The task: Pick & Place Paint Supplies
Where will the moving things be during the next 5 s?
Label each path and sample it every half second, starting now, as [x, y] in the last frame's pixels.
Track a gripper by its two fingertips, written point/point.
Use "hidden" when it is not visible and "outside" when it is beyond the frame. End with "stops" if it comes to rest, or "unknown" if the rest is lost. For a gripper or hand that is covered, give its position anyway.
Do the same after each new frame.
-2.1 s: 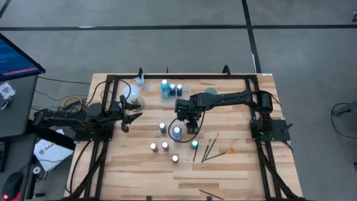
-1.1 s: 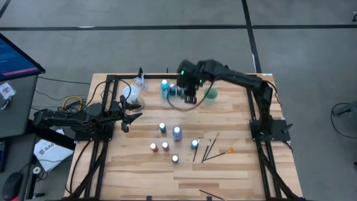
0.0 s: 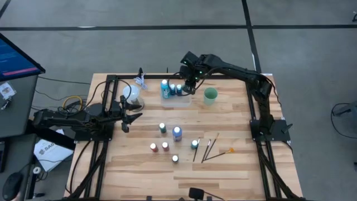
robot's left gripper: [142, 107]/[143, 113] [142, 107]/[143, 113] [142, 107]/[143, 113] [142, 107]/[143, 113] [142, 107]/[143, 113] [142, 107]/[143, 113] [143, 108]/[144, 116] [156, 113]/[157, 122] [161, 117]/[161, 127] [163, 119]/[164, 129] [164, 121]/[164, 131]
robot's right gripper: [186, 85]/[187, 82] [186, 88]/[187, 85] [185, 91]/[186, 88] [184, 89]/[185, 85] [184, 89]/[186, 84] [182, 86]/[183, 80] [187, 84]/[189, 76] [199, 89]/[200, 81] [206, 105]/[207, 97] [206, 108]/[208, 101] [203, 107]/[205, 100]

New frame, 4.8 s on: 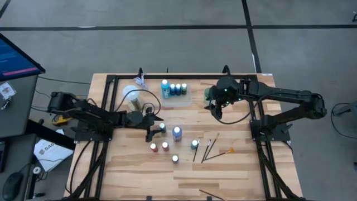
dark green paint bottle: [162, 128] [162, 128] [162, 128] [162, 128] [162, 128] [162, 128] [162, 128] [162, 126] [164, 113] [170, 92] [167, 93]
robot's right gripper: [204, 107]/[206, 100] [202, 106]/[203, 99] [184, 106]/[185, 98] [167, 121]/[167, 113] [161, 128]/[160, 120] [160, 129]/[159, 121] [161, 130]/[160, 122] [161, 128]/[161, 124] [163, 111]/[163, 107] [168, 87]/[169, 83] [166, 92]/[167, 89]

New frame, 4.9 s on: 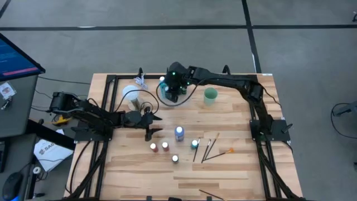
robot's left gripper: [162, 120]/[163, 129] [162, 120]/[163, 129] [162, 120]/[163, 129] [163, 120]/[163, 129] [163, 120]/[163, 128] [163, 120]/[163, 129] [162, 119]/[163, 127] [160, 118]/[161, 127] [155, 120]/[157, 128] stops
robot's right gripper: [166, 91]/[167, 87] [164, 96]/[166, 93] [163, 95]/[165, 92] [163, 97]/[164, 94] [162, 97]/[164, 93] [162, 99]/[165, 94] [166, 99]/[168, 93] [163, 137]/[161, 128] [162, 150]/[160, 142] [163, 150]/[161, 142] [165, 149]/[164, 143]

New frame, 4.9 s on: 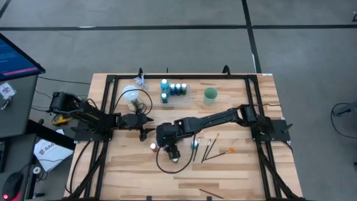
robot's right gripper: [164, 149]/[163, 142] [165, 148]/[164, 144] [161, 137]/[159, 132] [164, 99]/[164, 95] [165, 93]/[166, 89] [166, 94]/[166, 90] [167, 96]/[168, 92] [166, 95]/[167, 91] [165, 95]/[166, 91] [167, 97]/[168, 93] [167, 99]/[168, 95]

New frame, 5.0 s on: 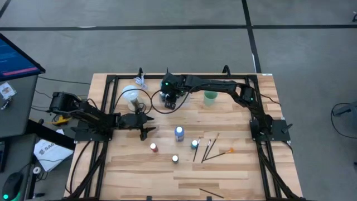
olive green paint bottle: [184, 89] hidden hidden hidden hidden hidden [181, 96] stops
robot's left gripper: [154, 120]/[156, 128] [155, 120]/[156, 127] [155, 120]/[157, 127] [152, 109]/[155, 117] [152, 104]/[154, 108] [154, 105]/[154, 105] [153, 104]/[154, 104] [157, 107]/[157, 107] stops
robot's right gripper: [167, 99]/[168, 95] [165, 99]/[166, 95] [164, 99]/[166, 96] [164, 99]/[165, 96] [162, 103]/[163, 100] [161, 104]/[162, 100] [160, 105]/[161, 101] [159, 106]/[160, 102] [160, 106]/[161, 103] [162, 107]/[163, 103] [164, 108]/[165, 102]

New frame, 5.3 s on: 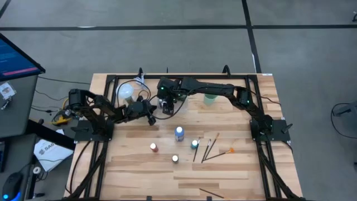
robot's left gripper: [158, 107]/[158, 107] [157, 105]/[157, 105] [150, 111]/[150, 111] [144, 123]/[144, 123] [144, 125]/[144, 125] stops
robot's right gripper: [164, 107]/[166, 100] [168, 100]/[168, 94] [170, 100]/[170, 95] [170, 119]/[169, 116] [159, 146]/[157, 143] [154, 147]/[152, 140] [149, 149]/[147, 142] [151, 150]/[149, 142] [152, 151]/[150, 143] [153, 154]/[151, 146] [155, 151]/[154, 148]

